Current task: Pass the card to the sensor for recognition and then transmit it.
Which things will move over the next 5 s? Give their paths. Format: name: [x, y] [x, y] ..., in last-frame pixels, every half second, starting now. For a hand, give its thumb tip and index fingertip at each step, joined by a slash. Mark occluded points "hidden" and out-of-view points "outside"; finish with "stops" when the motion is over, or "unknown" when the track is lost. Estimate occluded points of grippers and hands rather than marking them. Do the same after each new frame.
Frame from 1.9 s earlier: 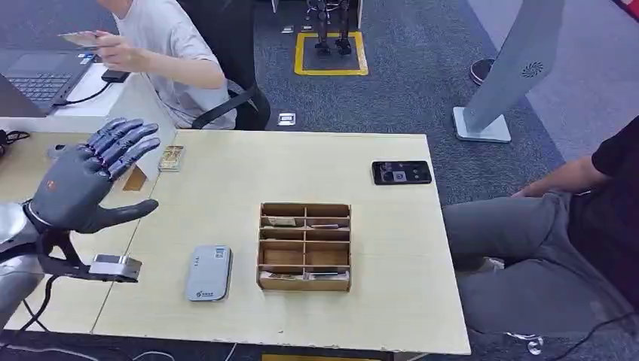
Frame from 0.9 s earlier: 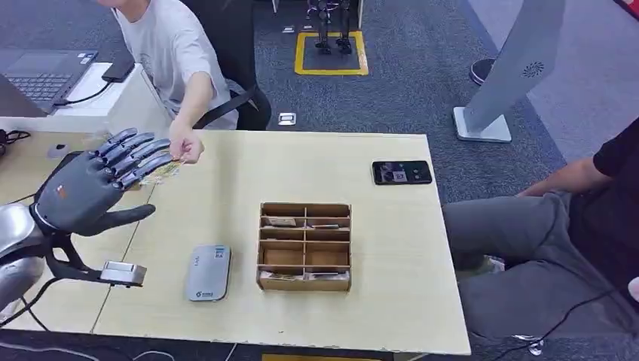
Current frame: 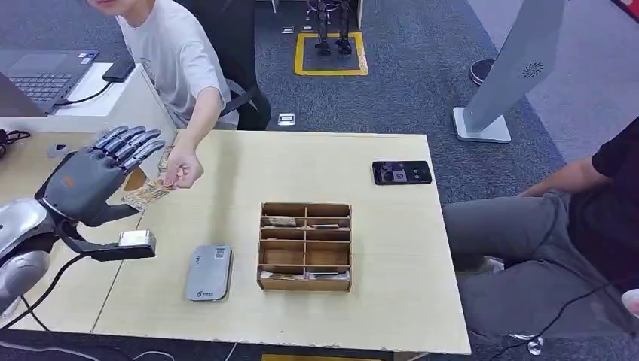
yellow printed card: [147, 193] [151, 184] [157, 192] [169, 200] [188, 233] [193, 249] [194, 260] [196, 269] [197, 276] [198, 279] [193, 233]
thin dark smartphone: hidden hidden hidden hidden [142, 49] [148, 47] [156, 45] [162, 44] [160, 44] [161, 45] [161, 52]
white handheld controller: [633, 301] [636, 300] [633, 317] [629, 332] [614, 346] hidden hidden hidden hidden [599, 349] [622, 291]
robot hand: [141, 207]/[165, 144] [144, 192]/[153, 184] [149, 194]/[157, 186] [158, 197]/[165, 189] [176, 229]/[182, 220] [181, 246]/[186, 237] [183, 257]/[187, 248] [185, 267]/[189, 257] [187, 272]/[190, 262] [188, 276]/[190, 265] [180, 232]/[182, 221]
white-shirted person's right hand (as seen): [168, 183]/[177, 185] [174, 182]/[181, 183] [201, 174]/[210, 180] [223, 168]/[234, 178] [223, 168]/[236, 180] [223, 170]/[235, 182] stops
white-shirted person's left hand (as seen): outside outside outside [117, 49]/[118, 58] [134, 40]/[127, 51] [142, 36]/[136, 48] [147, 34]/[143, 46] [151, 32]/[148, 45] [149, 33]/[146, 46] [150, 34]/[147, 47] [150, 39]/[147, 53]
black-shirted person's hand: outside outside outside [631, 329]/[608, 335] [617, 339]/[591, 351] [609, 345]/[584, 353] [603, 351]/[579, 351] [597, 356]/[573, 351] outside [609, 342]/[576, 357] [624, 290]/[603, 299]

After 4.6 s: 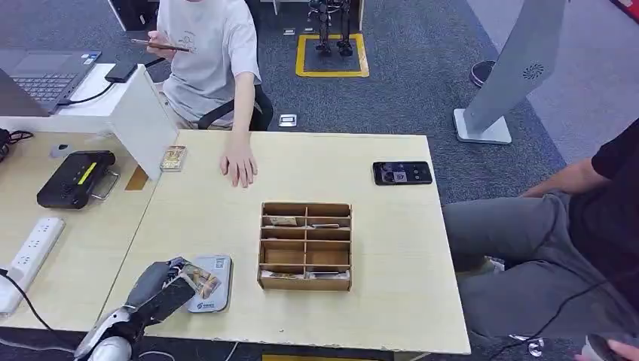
yellow printed card: [199, 279] [191, 221] [163, 128] [166, 117] [167, 112] [170, 118] [177, 131] [175, 146] [173, 155] stops
thin dark smartphone: [161, 45] [162, 53] [160, 72] hidden hidden hidden hidden hidden [128, 27] [128, 22] [129, 19]
white handheld controller: [599, 349] [627, 276] [568, 240] [563, 252] [564, 268] [593, 257] [621, 224] [612, 230] [595, 236] [573, 239] [569, 238]
robot hand: [188, 276]/[190, 265] [179, 221]/[180, 210] [148, 130]/[145, 116] [155, 120]/[156, 108] [158, 115]/[162, 105] [160, 128]/[155, 94] [180, 174]/[171, 106] [216, 246]/[233, 184] [244, 291]/[277, 236] [261, 296]/[293, 249] [272, 304]/[301, 254]
white-shirted person's right hand (as seen): [223, 175]/[235, 185] [223, 174]/[235, 185] [224, 173]/[234, 182] [188, 123]/[192, 136] [172, 98]/[169, 111] [184, 111]/[176, 119] [187, 128]/[184, 133] [181, 144]/[183, 151] [174, 156]/[180, 165] stops
white-shirted person's left hand (as seen): [150, 34]/[147, 47] [151, 41]/[148, 54] [145, 59]/[146, 70] outside outside outside [129, 48]/[131, 59] [124, 29]/[121, 42] [121, 16]/[115, 30] [122, 13]/[116, 25] [123, 11]/[117, 23]
black-shirted person's hand: [609, 342]/[576, 357] [628, 276]/[610, 285] [579, 237]/[549, 236] [573, 250]/[543, 249] [574, 267]/[543, 265] [600, 253]/[570, 253] [626, 218]/[599, 218] [618, 227]/[591, 225] [602, 234]/[575, 232] [580, 237]/[553, 235] [576, 236]/[550, 234]

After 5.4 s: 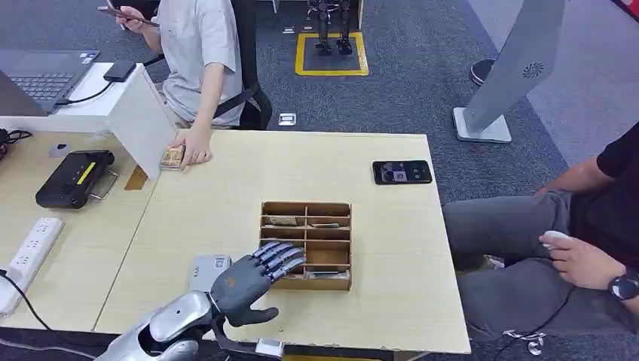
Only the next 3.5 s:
wooden card organizer: [305, 247] [305, 247] [304, 248] [301, 255] [297, 265] stops
green and gold printed card: [283, 276] [283, 276] [283, 277] [279, 278] [254, 245] [196, 148] [153, 79] [158, 78]
thin dark smartphone: [129, 17] [132, 16] [131, 16] [132, 18] [133, 27] [134, 37] hidden hidden
white handheld controller: [558, 242] [550, 245] [551, 249] [573, 244] [606, 233] hidden [581, 236] [567, 248]
robot hand: [278, 312]/[304, 260] [277, 310]/[301, 258] [278, 302]/[296, 263] [279, 287]/[289, 273] [258, 246]/[266, 239] [197, 144]/[206, 134] [156, 74]/[162, 61] [163, 74]/[166, 61]
white-shirted person's right hand (as seen): [170, 147]/[183, 165] [176, 153]/[181, 164] [182, 149]/[181, 160] [181, 146]/[183, 157] [178, 140]/[183, 157] [185, 129]/[186, 145] [189, 100]/[189, 117] [180, 85]/[186, 104]
white-shirted person's left hand (as seen): [122, 8]/[116, 20] [127, 9]/[119, 19] [123, 7]/[118, 19] [124, 9]/[119, 21] [125, 16]/[121, 30] [127, 26]/[123, 40] outside outside
black-shirted person's hand: [565, 238]/[540, 238] [559, 240]/[532, 242] [561, 244]/[536, 248] [582, 241]/[555, 243] [614, 232]/[584, 231] outside [593, 230]/[559, 239] [577, 237]/[546, 251]

